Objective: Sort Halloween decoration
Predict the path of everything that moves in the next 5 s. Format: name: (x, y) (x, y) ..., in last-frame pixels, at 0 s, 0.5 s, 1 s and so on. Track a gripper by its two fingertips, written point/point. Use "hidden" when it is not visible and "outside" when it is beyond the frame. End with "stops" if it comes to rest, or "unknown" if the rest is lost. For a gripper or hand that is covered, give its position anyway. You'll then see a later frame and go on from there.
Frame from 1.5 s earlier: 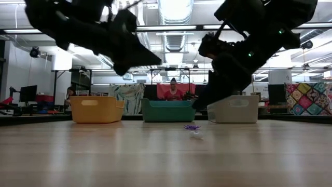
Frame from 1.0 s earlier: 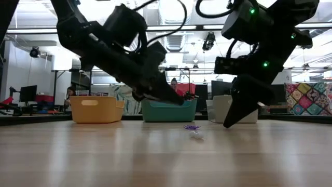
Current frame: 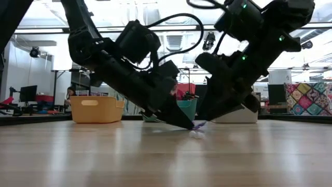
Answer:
robot's left gripper: (191, 127)/(191, 127) (191, 131)/(191, 131) (187, 125)/(187, 125) (184, 127)/(184, 127) (190, 111)/(190, 111) (187, 129)/(187, 129) (185, 122)/(185, 122) (187, 127)/(187, 127) (185, 125)/(185, 125) (185, 113)/(185, 113) (186, 92)/(186, 92)
robot's right gripper: (200, 116)/(207, 119) (201, 127)/(207, 130) (198, 116)/(204, 120) (199, 113)/(205, 117) (200, 113)/(206, 117) (199, 113)/(206, 118) (202, 125)/(209, 129) (202, 125)/(209, 129) (202, 123)/(207, 125) (203, 118)/(204, 116) (197, 131)/(198, 128)

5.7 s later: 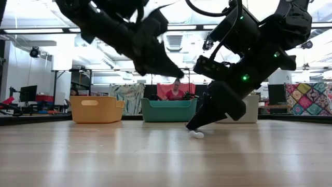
purple toy spider: (191, 127) (177, 84) hidden hidden hidden hidden hidden hidden hidden hidden hidden
robot's left gripper: (182, 77)/(182, 77) (162, 53)/(162, 53) (137, 25)/(137, 25) (139, 25)/(139, 25) (140, 31)/(140, 31) (142, 57)/(142, 57) (145, 63)/(145, 63) (147, 60)/(147, 60) (148, 59)/(148, 59) (148, 59)/(148, 59) (151, 56)/(151, 56)
robot's right gripper: (193, 133)/(193, 133) (176, 88)/(176, 88) (164, 75)/(164, 75) (170, 94)/(170, 94) (167, 90)/(171, 91) (170, 73)/(173, 77) (203, 71)/(204, 76) (212, 89)/(216, 93) (203, 109)/(208, 112) (196, 130)/(201, 132) (194, 140)/(198, 140)

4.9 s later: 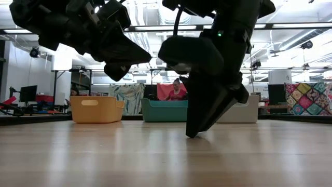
small white decoration: (199, 134) (201, 134) (160, 99) hidden hidden hidden hidden hidden hidden hidden hidden
robot's left gripper: (149, 59)/(149, 59) (154, 46)/(154, 46) outside outside outside outside outside outside outside outside outside
robot's right gripper: (193, 135)/(197, 136) (196, 139)/(196, 139) (157, 96)/(157, 96) (115, 53)/(115, 53) (123, 41)/(123, 41) (122, 47)/(122, 47) (111, 62)/(111, 62) (100, 78)/(100, 78) (99, 82)/(100, 82) (97, 80)/(100, 81) (104, 58)/(106, 58)

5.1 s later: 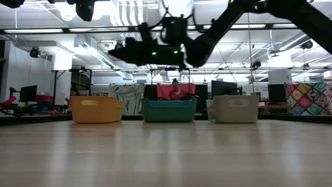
robot's left gripper: outside (104, 0)/(104, 0) (99, 12)/(99, 12) (99, 19)/(99, 19) (99, 23)/(99, 23) (80, 15)/(80, 15) (83, 37)/(83, 37) (86, 51)/(86, 51) (87, 55)/(87, 55) (88, 58)/(88, 58) (88, 60)/(88, 60)
robot's right gripper: (110, 53)/(111, 53) (152, 37)/(153, 37) (193, 27)/(193, 27) (225, 31)/(224, 31) (237, 45)/(236, 46) (242, 49)/(241, 50) (248, 51)/(247, 51) (253, 52)/(252, 53) (252, 54)/(251, 55) (252, 54)/(251, 55) (259, 55)/(257, 57)

